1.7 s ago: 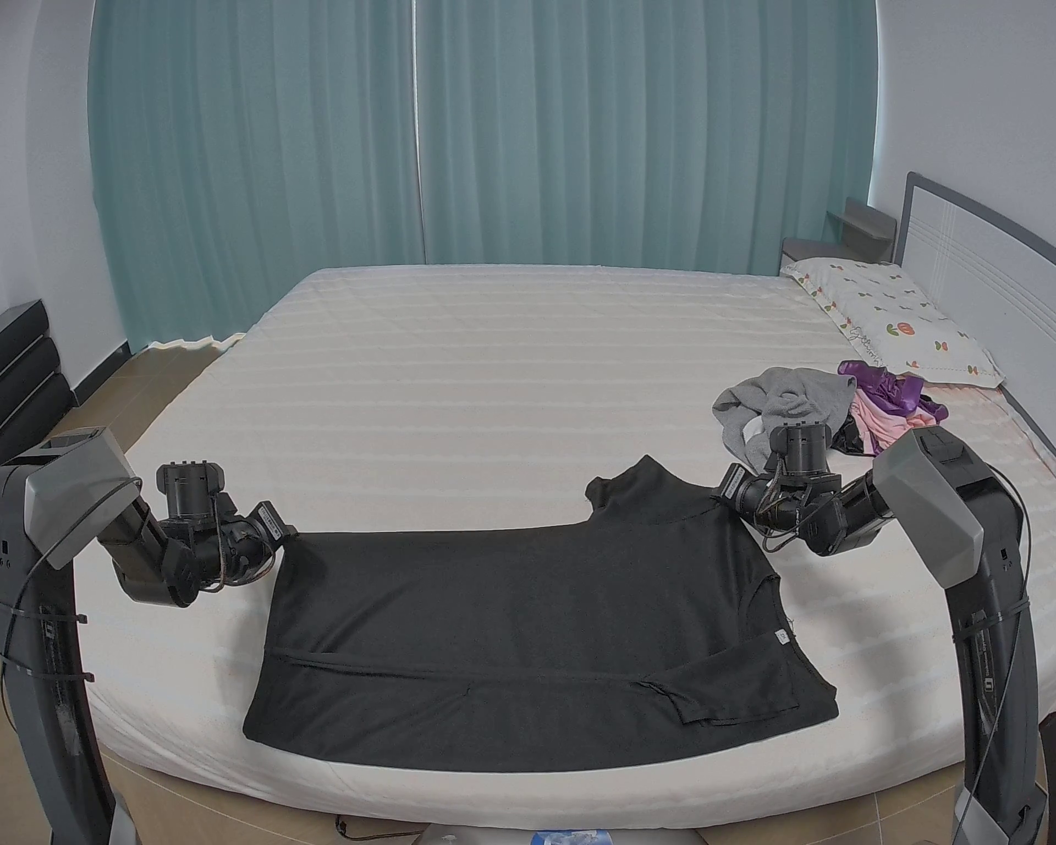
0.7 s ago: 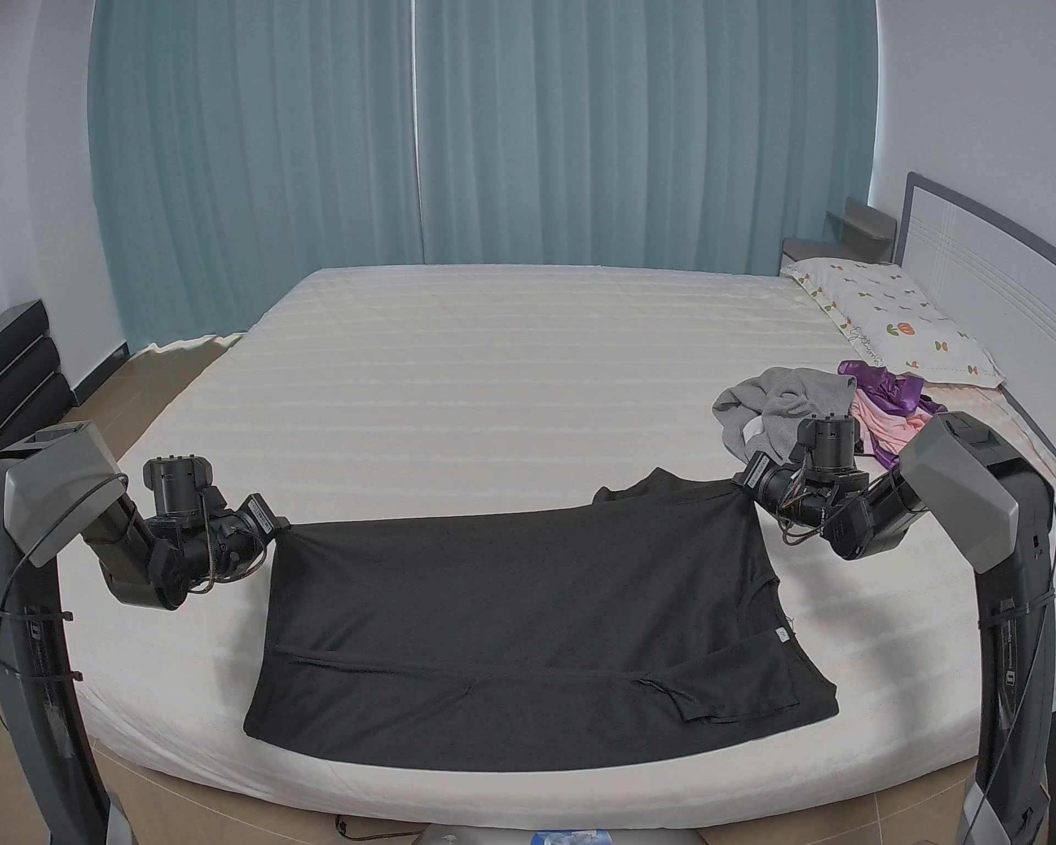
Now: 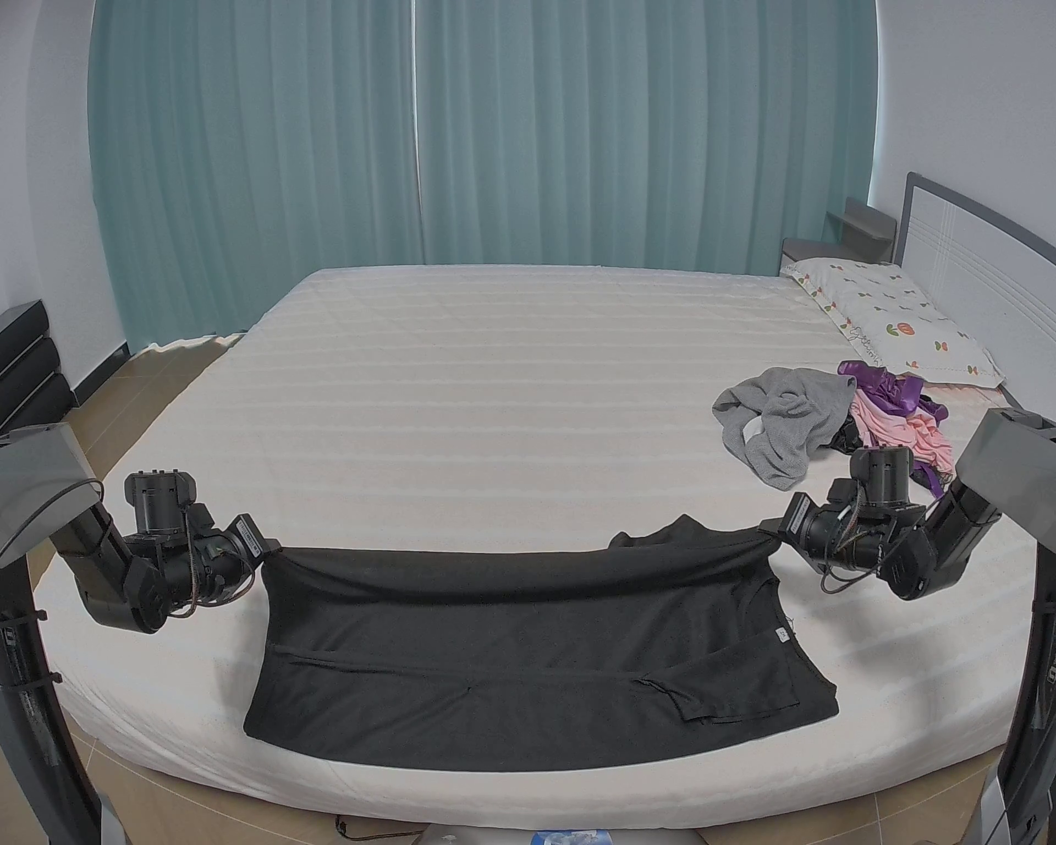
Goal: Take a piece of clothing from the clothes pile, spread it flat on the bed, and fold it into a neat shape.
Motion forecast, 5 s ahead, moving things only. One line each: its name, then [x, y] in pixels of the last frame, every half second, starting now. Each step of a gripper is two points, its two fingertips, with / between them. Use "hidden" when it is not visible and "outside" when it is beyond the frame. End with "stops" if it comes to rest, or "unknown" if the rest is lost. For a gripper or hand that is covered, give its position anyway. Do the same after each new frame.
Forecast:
black T-shirt: [544, 649] [548, 665] [549, 675] [549, 675] [549, 675] [549, 675] [549, 675] [549, 675] [549, 675] [549, 674] [542, 662]
robot's left gripper: [275, 550]/[278, 547] [271, 595]/[274, 593] [273, 622]/[284, 614] [249, 631]/[292, 592] [255, 619]/[294, 573] [255, 645]/[295, 599] [269, 628]/[272, 626] [266, 612]/[268, 609] [265, 610]/[267, 607] [265, 609]/[268, 606] [261, 566]/[263, 563]
robot's right gripper: [764, 523]/[767, 526] [777, 588]/[780, 590] [769, 620]/[779, 626] [766, 577]/[805, 610] [773, 569]/[810, 604] [781, 571]/[814, 612] [782, 574]/[817, 615] [761, 592]/[799, 632] [751, 607]/[794, 645] [759, 620]/[781, 638] [771, 558]/[773, 560]

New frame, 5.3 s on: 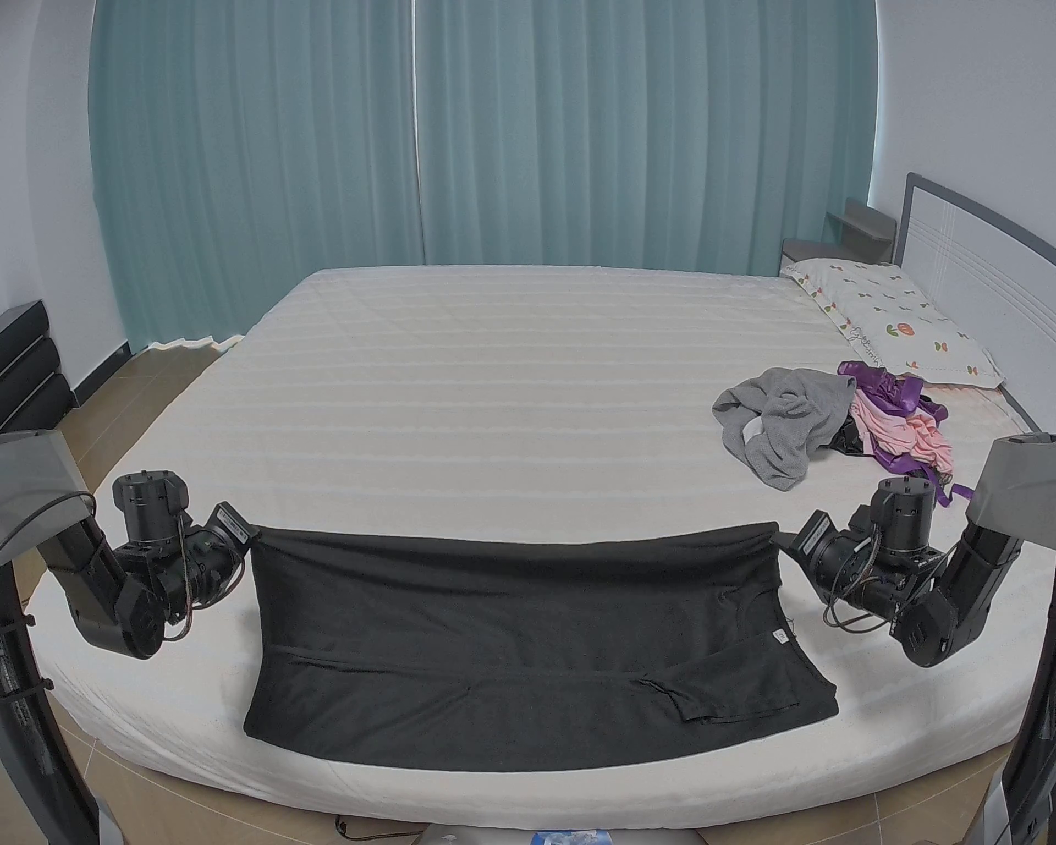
black T-shirt: [533, 645] [540, 659] [546, 673] stops
robot's left gripper: [253, 536]/[255, 533] [257, 611]/[260, 609] [255, 618]/[257, 616] [256, 644]/[265, 638] [235, 647]/[284, 614] [251, 619]/[290, 572] [265, 622]/[303, 587] [265, 599]/[267, 596] stops
robot's right gripper: [775, 536]/[777, 538] [781, 606]/[783, 608] [788, 617]/[790, 619] [782, 644]/[785, 645] [771, 611]/[820, 633] [781, 566]/[821, 602] [778, 567]/[818, 604] [777, 571]/[817, 608] [768, 569]/[807, 605] [765, 582]/[785, 601] [783, 574]/[785, 576]

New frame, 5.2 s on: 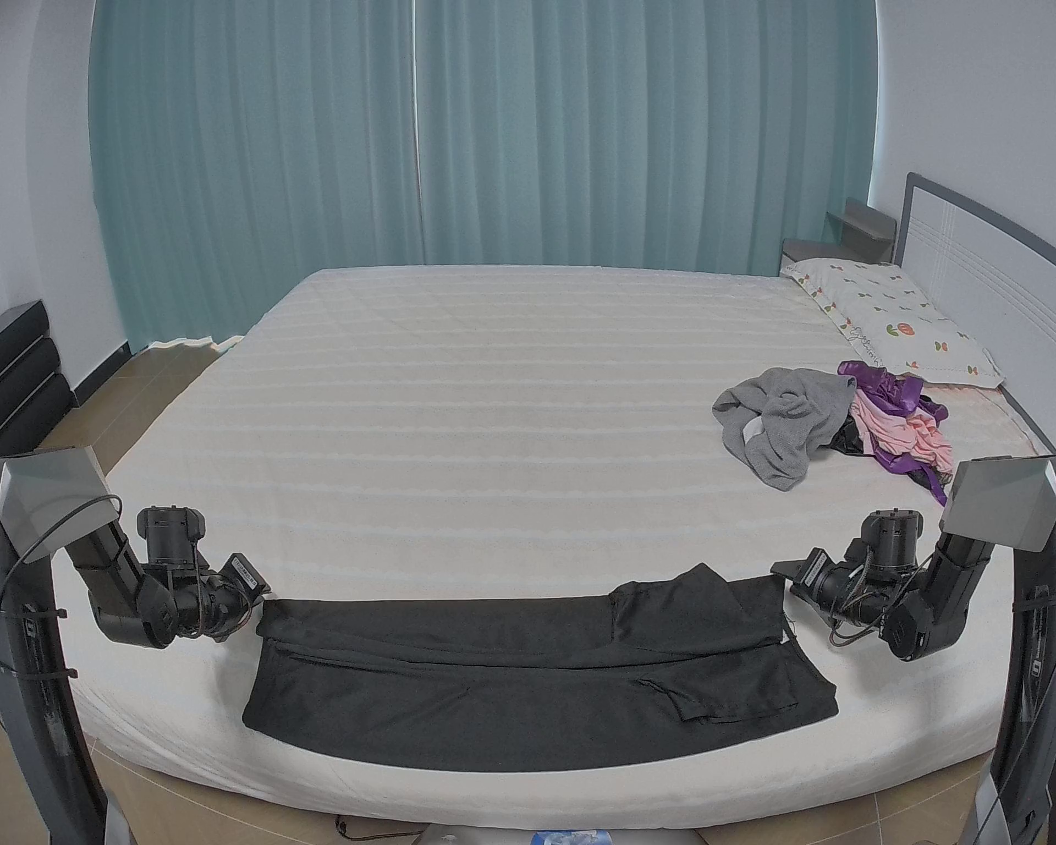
robot's left gripper: [261, 598]/[268, 590] [243, 638]/[278, 589] [252, 674]/[293, 642] [255, 694]/[302, 677] [264, 696]/[267, 695] [258, 712]/[261, 711] [246, 712]/[249, 711] [249, 724]/[252, 723] [228, 726]/[271, 717] [227, 703]/[267, 669] [235, 710]/[270, 669]
robot's right gripper: [775, 565]/[793, 586] [780, 553]/[810, 596] [775, 566]/[806, 609] [771, 567]/[802, 610] [771, 568]/[802, 610] [771, 568]/[803, 611] [772, 567]/[803, 610] [772, 567]/[803, 610] [774, 572]/[807, 613] [766, 558]/[801, 599] [740, 625]/[775, 666]

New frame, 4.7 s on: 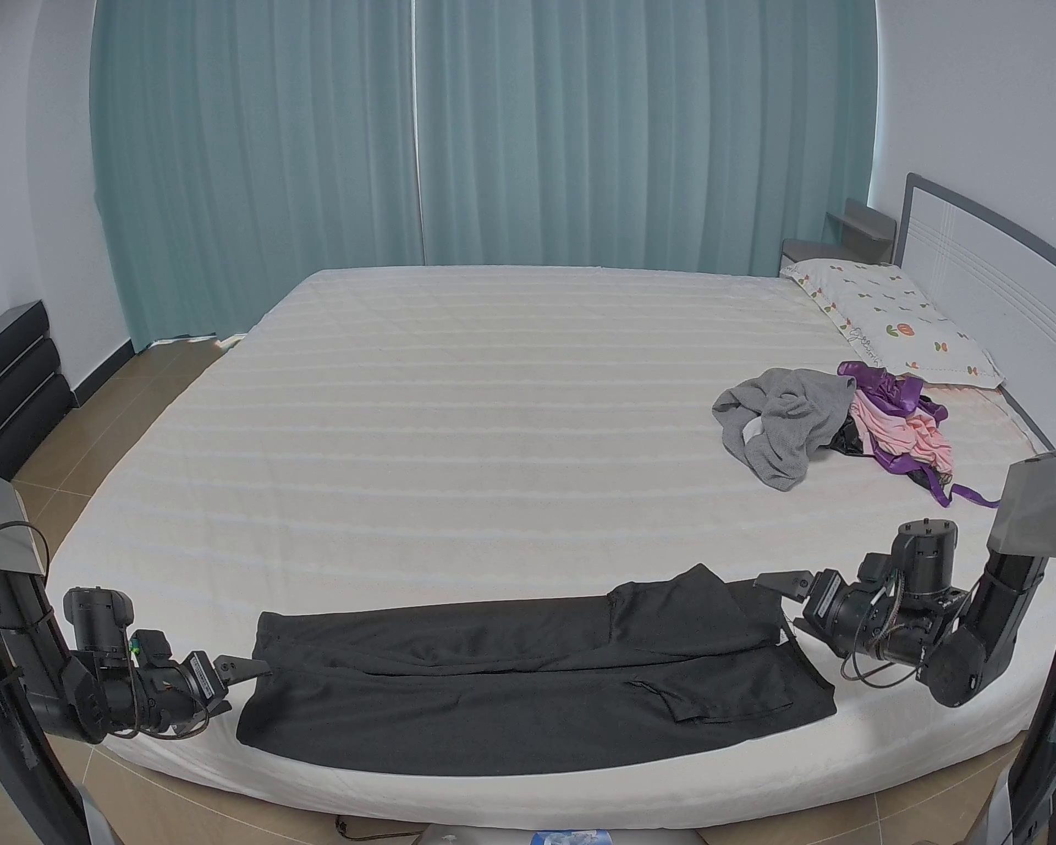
black T-shirt: [543, 678] [543, 657] stops
robot's right gripper: [759, 578]/[795, 618] [728, 650]/[765, 689] [709, 650]/[745, 697] [702, 635]/[737, 682] [700, 642]/[736, 689] [704, 645]/[741, 692] [704, 647]/[738, 696] [717, 657]/[730, 676] [724, 662]/[726, 665] [729, 676]/[730, 678] [718, 678]/[745, 705]

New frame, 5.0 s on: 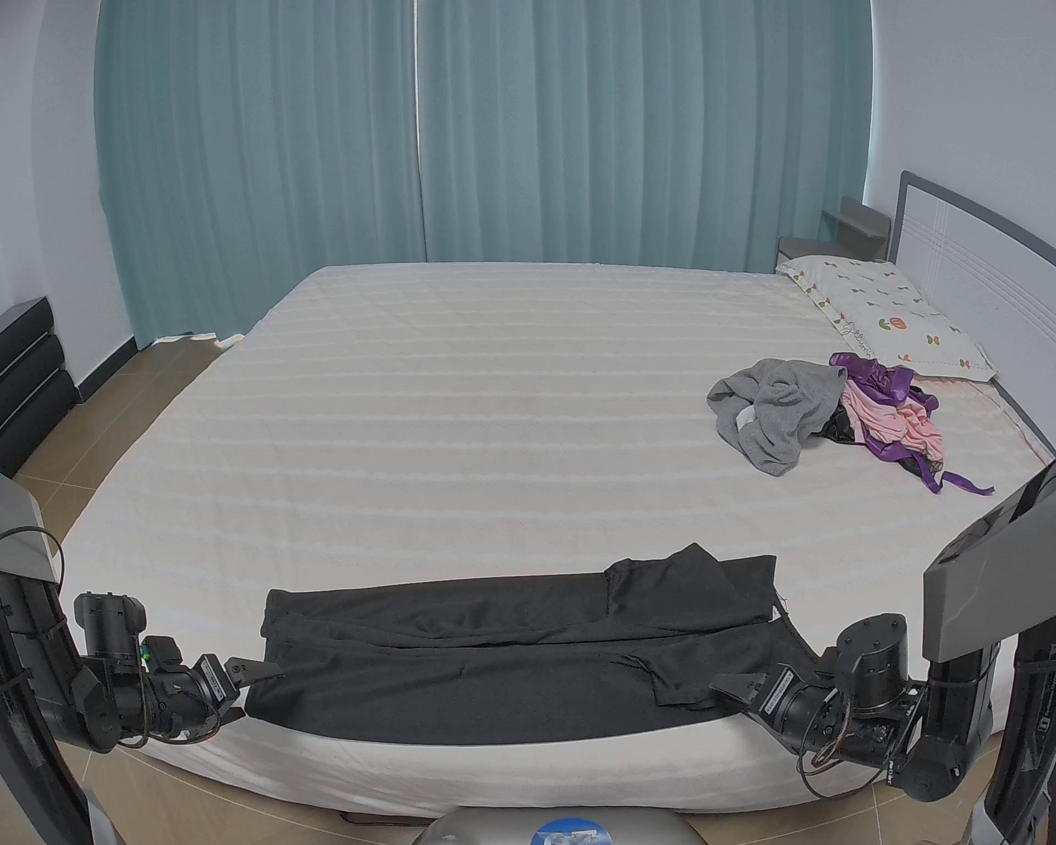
black T-shirt: [543, 652] [543, 652] [543, 652] [543, 652] [543, 652] [543, 652] [543, 652] [543, 652] [543, 663] [543, 677] [543, 677]
robot's left gripper: [243, 712]/[280, 673] [243, 712]/[280, 673] [243, 712]/[280, 673] [243, 712]/[280, 673] [243, 712]/[280, 673] [243, 712]/[280, 674] [243, 712]/[280, 674] [242, 708]/[278, 669] [240, 701]/[275, 661] [236, 658]/[274, 620] [247, 646]/[291, 617]
robot's right gripper: [718, 678]/[745, 705] [731, 645]/[770, 689] [744, 637]/[778, 680] [737, 639]/[772, 679] [755, 664]/[756, 666] [773, 651]/[774, 653] [777, 665]/[779, 666] [765, 641]/[802, 678] stops

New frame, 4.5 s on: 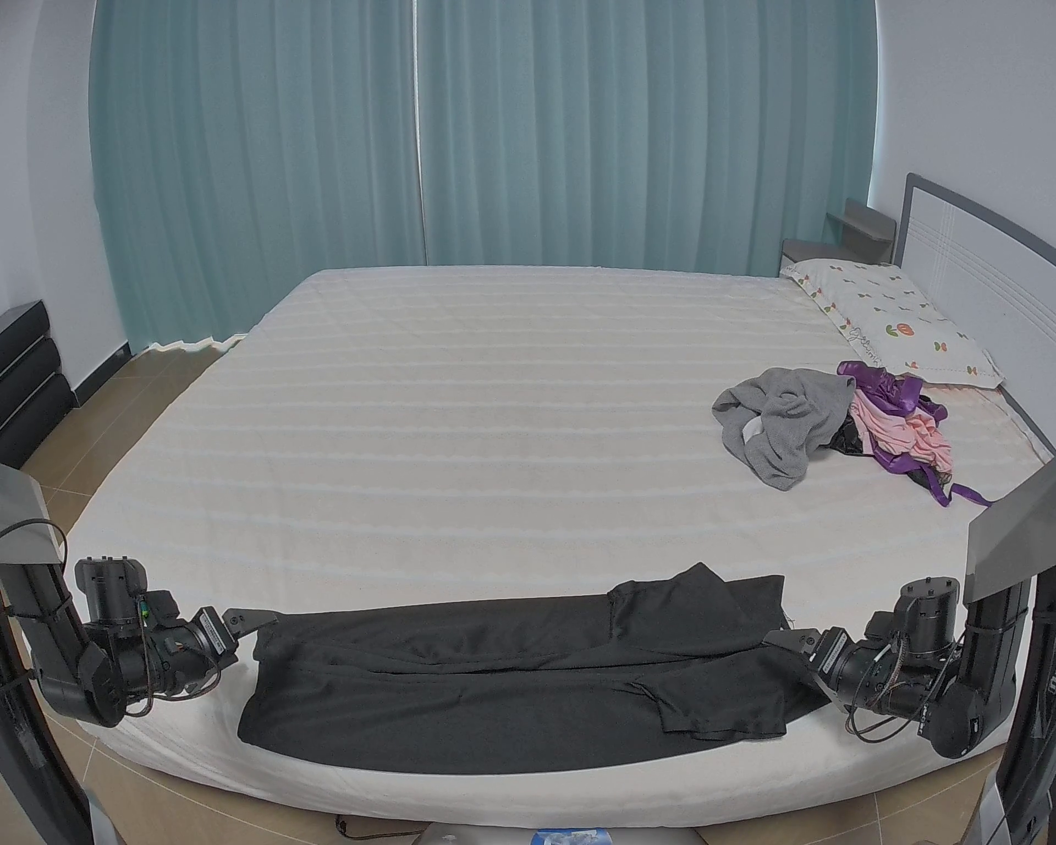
black T-shirt: [543, 677] [543, 677] [543, 677] [543, 677] [543, 677] [543, 677] [541, 677] [540, 673] [537, 656] [518, 651] [496, 651]
robot's left gripper: [236, 658]/[274, 620] [247, 646]/[291, 617] [255, 665]/[304, 646] [261, 666]/[313, 648] [260, 667]/[312, 650] [264, 675]/[316, 659] [286, 660]/[290, 659] [283, 658]/[287, 657] [283, 643]/[286, 641] [289, 639]/[293, 637] [297, 624]/[301, 622]

